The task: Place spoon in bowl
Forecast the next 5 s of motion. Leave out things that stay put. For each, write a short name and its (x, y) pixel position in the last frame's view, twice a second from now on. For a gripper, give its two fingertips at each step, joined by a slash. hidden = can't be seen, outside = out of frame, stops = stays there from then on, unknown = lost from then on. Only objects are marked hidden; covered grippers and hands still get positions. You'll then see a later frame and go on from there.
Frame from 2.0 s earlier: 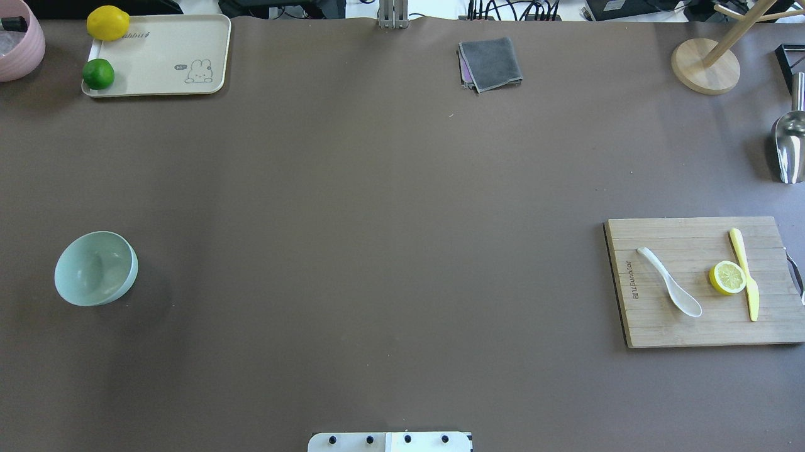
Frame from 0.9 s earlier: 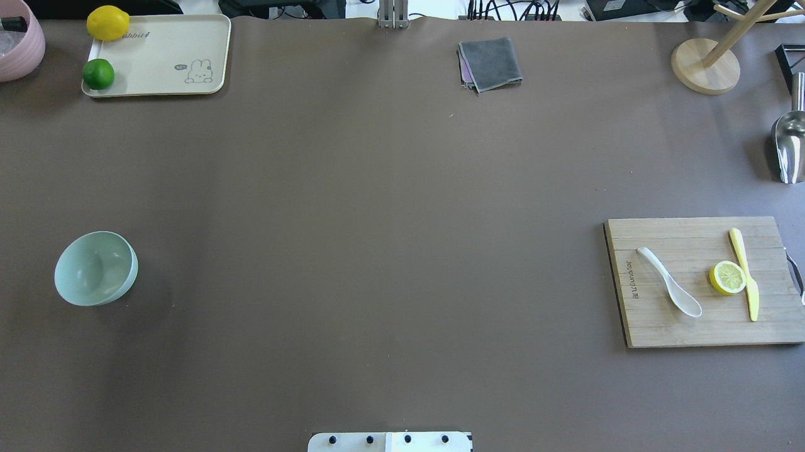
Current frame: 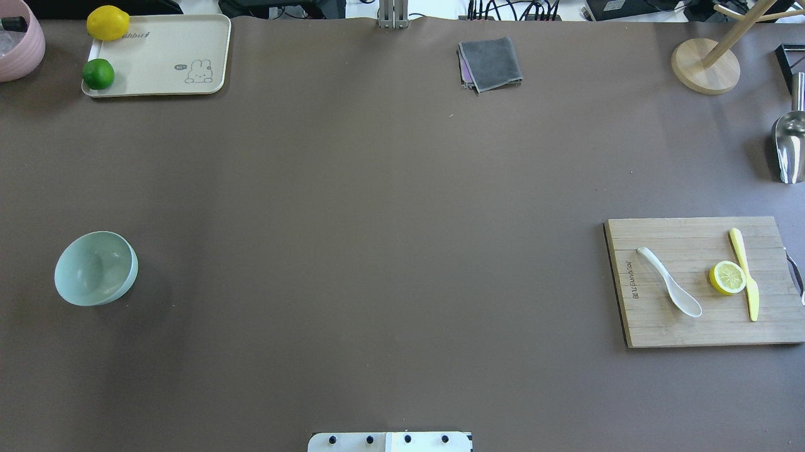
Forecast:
robot's left gripper: outside outside outside outside outside outside outside (16, 178)/(56, 185) (50, 217)/(85, 222) (57, 244)/(90, 252) (68, 259)/(88, 265)
robot's right gripper: outside outside outside outside outside outside outside (804, 143)/outside (785, 145)/outside (763, 149)/outside (752, 153)/(801, 161)

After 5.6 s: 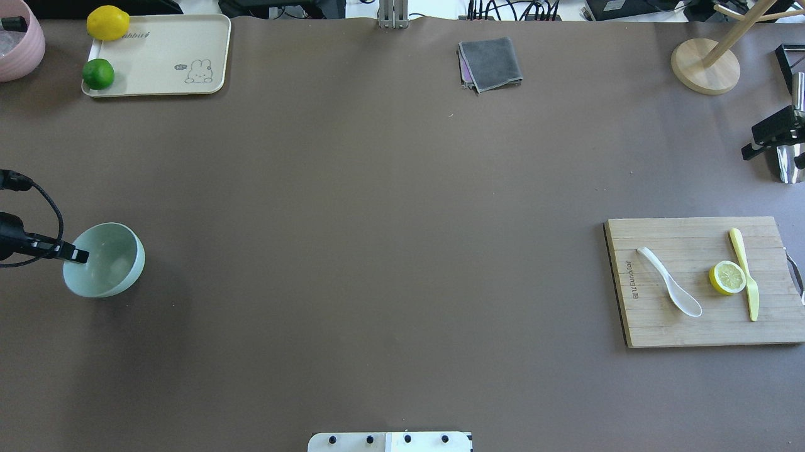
light green bowl: (103, 260) (147, 225) (246, 158) (327, 177) (379, 207) (385, 217) (390, 229) stops
robot's left gripper: (89, 256)/(91, 256) (144, 215)/(145, 215) (218, 167)/(220, 167) (305, 186)/(307, 185) (350, 215)/(352, 214) (355, 224)/(357, 224) (356, 231)/(364, 230) (339, 227)/(381, 225) (328, 211)/(371, 219) (323, 204)/(365, 215) (322, 202)/(364, 213)
robot's right gripper: (744, 156)/(794, 164) (725, 167)/(774, 173) (681, 191)/(727, 188) (646, 215)/(689, 205) (633, 232)/(674, 220) (629, 240)/(671, 228) (628, 242)/(671, 231) (637, 250)/(680, 238) (636, 260)/(678, 246) (638, 269)/(679, 253) (639, 273)/(674, 259)

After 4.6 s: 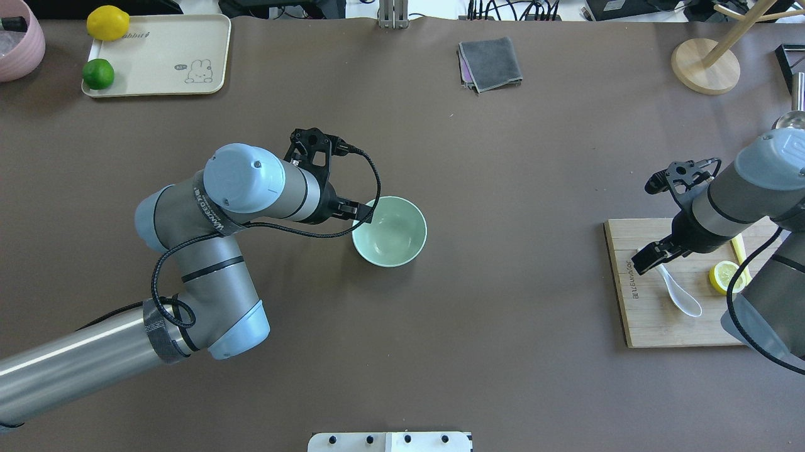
white ceramic spoon: (673, 286) (673, 286) (671, 287) (664, 280) (649, 261) (600, 227) (541, 208) (457, 200) (408, 181) (390, 191) (385, 206)
robot's left gripper: (323, 204)/(365, 215) (322, 202)/(364, 212) (319, 196)/(362, 207) (312, 190)/(355, 200) (283, 174)/(327, 183) (234, 158)/(276, 167) (135, 120)/(180, 137) (28, 110)/(80, 132) (3, 104)/(56, 127) stops
robot's right gripper: (638, 270)/(678, 254) (641, 273)/(672, 260) (645, 274)/(666, 265) (645, 269)/(652, 266) (632, 243)/(639, 240) (585, 206)/(594, 204) (533, 186)/(542, 185) (448, 183)/(457, 183) (404, 155)/(413, 156) (388, 163)/(397, 165) (385, 178)/(394, 179)

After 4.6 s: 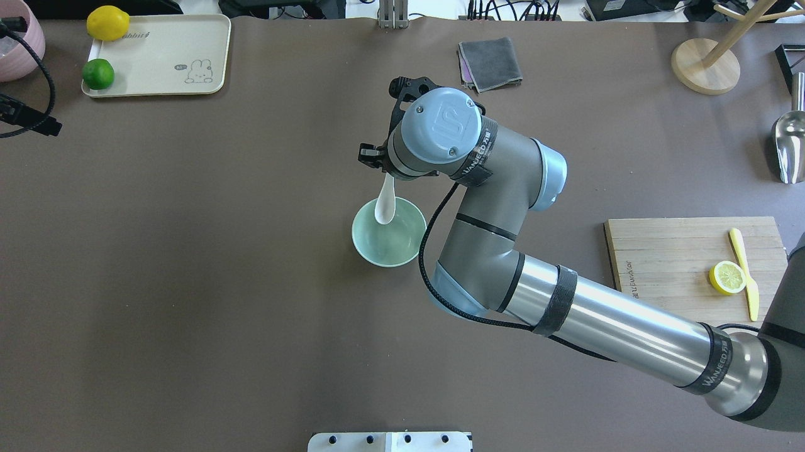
white ceramic spoon: (386, 195) (385, 209) (386, 219) (387, 226) stops
robot's left gripper: (3, 106)/(56, 129) (8, 108)/(60, 130) (14, 107)/(64, 130) (6, 104)/(57, 126) outside outside outside outside outside stops
robot's right gripper: (386, 167)/(395, 168) (384, 180)/(393, 181) (382, 187)/(395, 190) (392, 177)/(436, 184) (512, 140)/(567, 142) (638, 107)/(694, 111) (768, 118)/outside outside outside stops

